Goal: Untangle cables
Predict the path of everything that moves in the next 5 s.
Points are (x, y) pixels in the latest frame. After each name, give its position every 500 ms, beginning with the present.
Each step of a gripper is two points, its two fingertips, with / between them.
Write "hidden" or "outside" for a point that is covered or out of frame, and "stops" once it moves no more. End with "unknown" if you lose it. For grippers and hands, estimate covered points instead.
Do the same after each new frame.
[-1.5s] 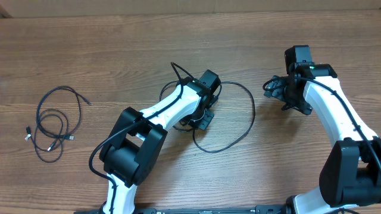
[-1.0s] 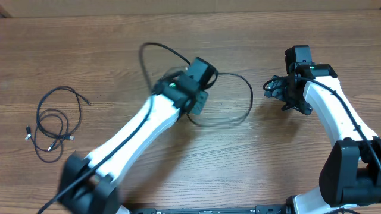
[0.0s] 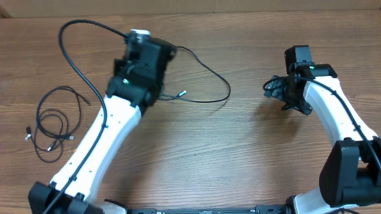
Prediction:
black cable with silver plugs: (176, 75) (165, 78) (155, 81) (155, 81) (155, 81) (155, 81) (156, 84) (159, 100) (160, 108) stops
robot's left gripper: (123, 62)/(123, 62) (85, 67)/(87, 67) (124, 77)/(126, 76) (138, 86)/(146, 85) (134, 84)/(149, 81) (137, 80)/(145, 78) (149, 93)/(149, 93) (161, 110)/(161, 110) (152, 118)/(154, 117) (153, 123)/(166, 119) (147, 131)/(160, 126)

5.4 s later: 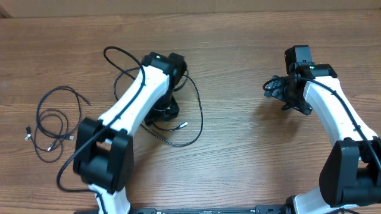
black cable with silver plugs: (160, 108) (160, 108) (160, 108) (161, 106) (162, 105) (165, 104) (167, 103) (157, 98) (116, 36) (84, 64) (77, 78)
robot's left gripper: (149, 126)/(163, 121) (156, 133)/(169, 127) (146, 137)/(159, 130) (142, 124)/(155, 117) (142, 118)/(154, 114) (150, 114)/(151, 114) (150, 115)/(150, 115) (137, 100)/(138, 100) (91, 43)/(91, 43) (57, 67)/(58, 67) (49, 78)/(49, 78)

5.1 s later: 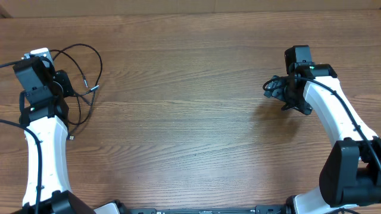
black cable with silver plugs: (76, 80) (77, 93) (79, 100) stops
robot's left gripper: (51, 80)/(51, 79) (47, 95)/(59, 91) (52, 93)/(63, 89) (83, 88)/(100, 82) (128, 100)/(147, 96) (146, 102)/(166, 101) (144, 106)/(166, 104) (141, 108)/(166, 109) stops

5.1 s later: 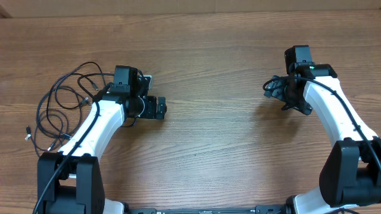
robot's left gripper: (140, 109)/(165, 109) (140, 109)/(165, 109) (142, 109)/(167, 110) (140, 96)/(168, 99) (132, 100)/(162, 105) (135, 96)/(164, 103) (133, 111)/(161, 118) (130, 121)/(158, 127) (125, 128)/(153, 134) (116, 123)/(146, 128) (116, 123)/(146, 128)

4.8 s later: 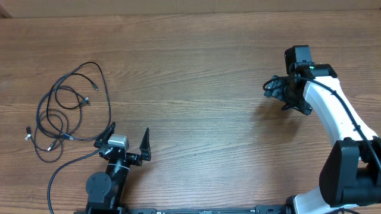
robot's right gripper: (272, 94)/(299, 106) (272, 94)/(299, 106) (272, 94)/(299, 106) (272, 94)/(299, 106) (272, 94)/(299, 106) (272, 94)/(299, 106) (279, 83)/(308, 97) (294, 74)/(324, 91) (318, 83)/(350, 102) (316, 90)/(348, 108) (317, 102)/(350, 120)

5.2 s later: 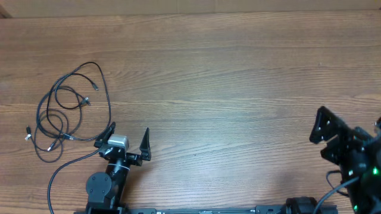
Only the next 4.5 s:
robot's right gripper: (321, 110)/(354, 128) (309, 139)/(338, 154) (308, 147)/(337, 160) (299, 137)/(326, 150) (294, 116)/(318, 125) (290, 115)/(313, 124) (294, 112)/(318, 119) (291, 114)/(314, 122) (291, 114)/(314, 122) (286, 116)/(313, 121)

